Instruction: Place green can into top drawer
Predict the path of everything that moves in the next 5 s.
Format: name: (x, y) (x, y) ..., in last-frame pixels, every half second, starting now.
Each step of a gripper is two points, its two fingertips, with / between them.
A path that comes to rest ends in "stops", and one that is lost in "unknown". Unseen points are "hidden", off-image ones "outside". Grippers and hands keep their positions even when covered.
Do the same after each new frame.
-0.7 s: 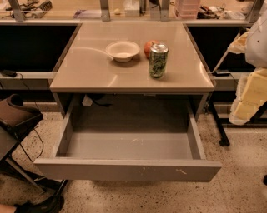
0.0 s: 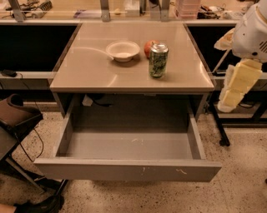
robot gripper with yellow fingers: (223, 109)/(216, 46) (215, 99)/(207, 45) (208, 89)/(199, 44) (201, 84)/(195, 41) (189, 76)/(189, 35) (179, 64)/(184, 28) (174, 61)/(180, 27) (172, 64)/(178, 31) (170, 69)/(176, 38) (166, 70)/(170, 40) (161, 67)/(165, 37)

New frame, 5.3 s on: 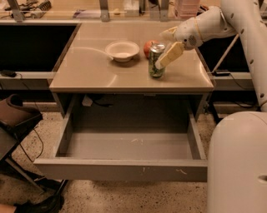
green can: (158, 61) (158, 61) (158, 62) (160, 63) (170, 57) (178, 52) (180, 62) (179, 77) (169, 99) (165, 113) (164, 123)
robot gripper with yellow fingers: (158, 66)/(161, 35) (155, 62)/(157, 40) (152, 59)/(154, 44) (154, 59)/(156, 45) (163, 53)/(166, 36) (170, 50)/(175, 29) (173, 61)/(178, 38) (172, 77)/(177, 54) (160, 99)/(166, 79) (155, 113)/(162, 96) (154, 122)/(163, 108)

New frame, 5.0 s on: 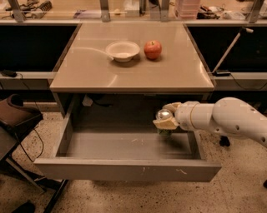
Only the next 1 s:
green can: (164, 123) (166, 131) (166, 132)
robot gripper with yellow fingers: (154, 122)/(163, 108) (155, 130)/(165, 116) (155, 131)/(165, 116)

